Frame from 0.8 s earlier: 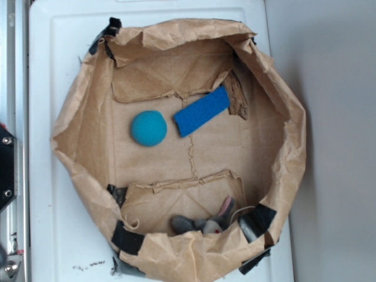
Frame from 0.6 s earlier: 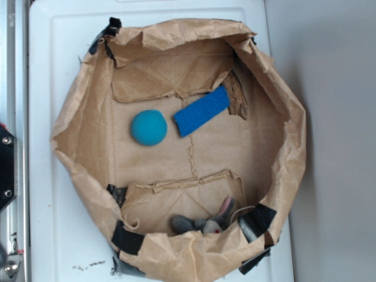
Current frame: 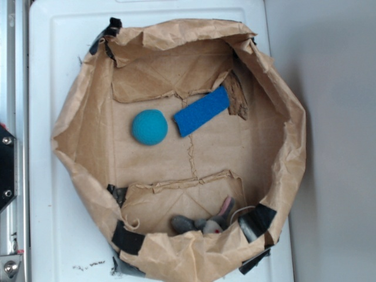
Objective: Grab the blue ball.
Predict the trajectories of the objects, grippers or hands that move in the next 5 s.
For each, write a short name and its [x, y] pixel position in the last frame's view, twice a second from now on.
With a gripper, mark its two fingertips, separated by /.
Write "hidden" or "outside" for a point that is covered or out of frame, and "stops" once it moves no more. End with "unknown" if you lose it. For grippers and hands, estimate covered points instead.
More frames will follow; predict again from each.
blue ball: [149, 127] [149, 127] [149, 127] hidden hidden hidden hidden hidden [145, 135] [155, 126] [159, 126]
black robot gripper: outside outside [115, 79]/[109, 132] [153, 79]/[145, 130] [166, 94]/[159, 141] [158, 103]/[152, 148] [143, 106]/[139, 151] [117, 104]/[110, 153] [99, 98]/[90, 153] [121, 93]/[111, 147] [156, 90]/[145, 139]

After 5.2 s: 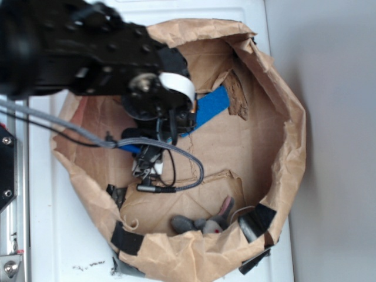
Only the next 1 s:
blue ball: [160, 126] [159, 120] [158, 116]
black robot gripper: [169, 89]/[159, 135] [180, 88]/[166, 131] [179, 86]/[164, 127]

